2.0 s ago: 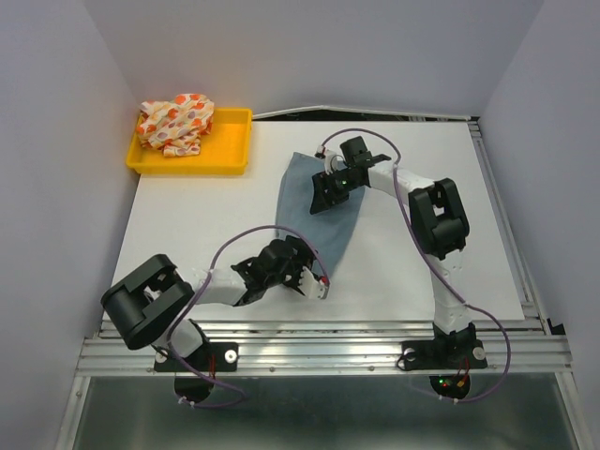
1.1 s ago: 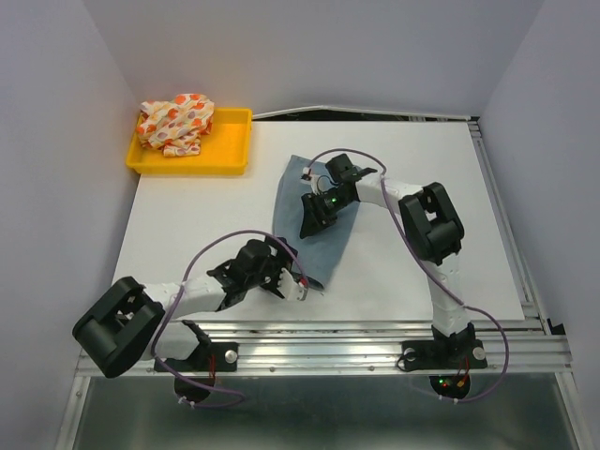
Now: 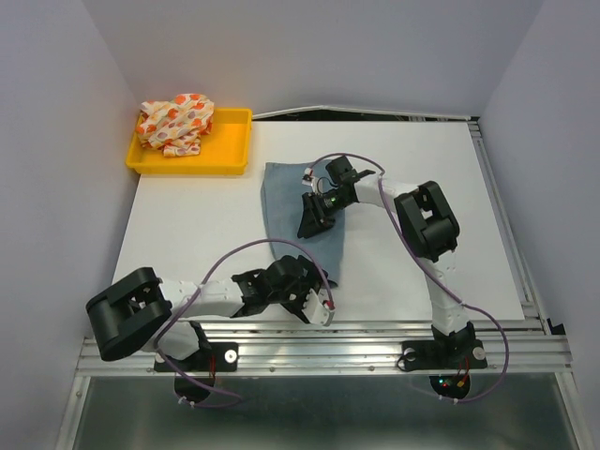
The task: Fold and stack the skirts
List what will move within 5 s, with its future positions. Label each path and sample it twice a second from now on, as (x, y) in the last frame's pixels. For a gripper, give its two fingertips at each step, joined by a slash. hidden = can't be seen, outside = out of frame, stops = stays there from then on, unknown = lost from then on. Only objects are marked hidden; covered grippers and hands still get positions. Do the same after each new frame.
blue denim skirt: (304, 221) (304, 221) (304, 221) (308, 235) (314, 253) (315, 263) (310, 270) stops
robot's left gripper: (318, 266)/(308, 294) (319, 255)/(314, 282) (308, 259)/(306, 274) (303, 286)/(302, 291) (312, 302)/(311, 307) (321, 287)/(320, 292) (318, 257)/(317, 262) (313, 232)/(310, 248) (301, 218)/(304, 239) (301, 235)/(310, 252) (301, 244)/(306, 259)
robot's right gripper: (299, 238)/(306, 237) (299, 238)/(306, 238) (299, 239)/(305, 239) (304, 202)/(321, 197) (319, 190)/(330, 183) (305, 231)/(308, 228) (301, 247)/(303, 245) (300, 248)/(303, 245) (300, 203)/(308, 198) (311, 228)/(318, 228) (310, 222)/(316, 221)

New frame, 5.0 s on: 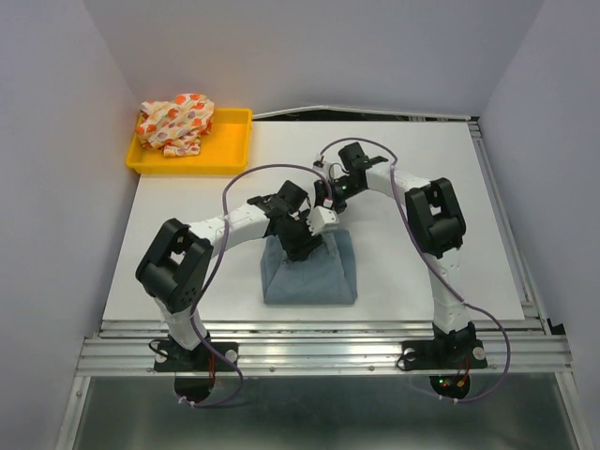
blue denim skirt: (309, 268) (309, 267) (305, 261) (307, 256) (308, 254) (308, 251) (317, 231) (324, 226) (320, 223) (223, 218) (183, 222)
robot's left gripper: (301, 244)/(306, 259) (304, 244)/(304, 245) (302, 235)/(302, 235) (299, 224)/(305, 230) (292, 193)/(303, 200) (296, 243)/(300, 242) (288, 208)/(302, 209) (317, 195)/(340, 214) (310, 215)/(333, 228) (215, 218)/(240, 221) (170, 221)/(197, 228)
robot's right gripper: (310, 222)/(316, 221) (307, 233)/(310, 232) (307, 233)/(311, 232) (343, 183)/(357, 182) (317, 211)/(323, 213) (317, 228)/(322, 232) (326, 197)/(344, 200) (363, 174)/(391, 174) (389, 185)/(419, 186) (397, 185)/(428, 186) (395, 188)/(426, 189)

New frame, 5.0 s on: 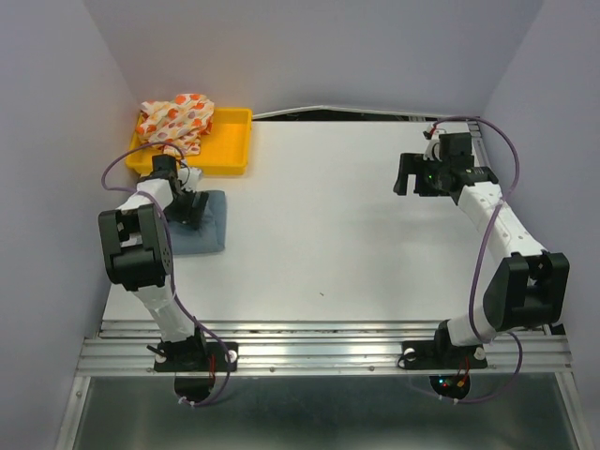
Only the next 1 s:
robot's left gripper: (169, 220)/(196, 228) (167, 208)/(192, 221) (247, 144)/(275, 164)

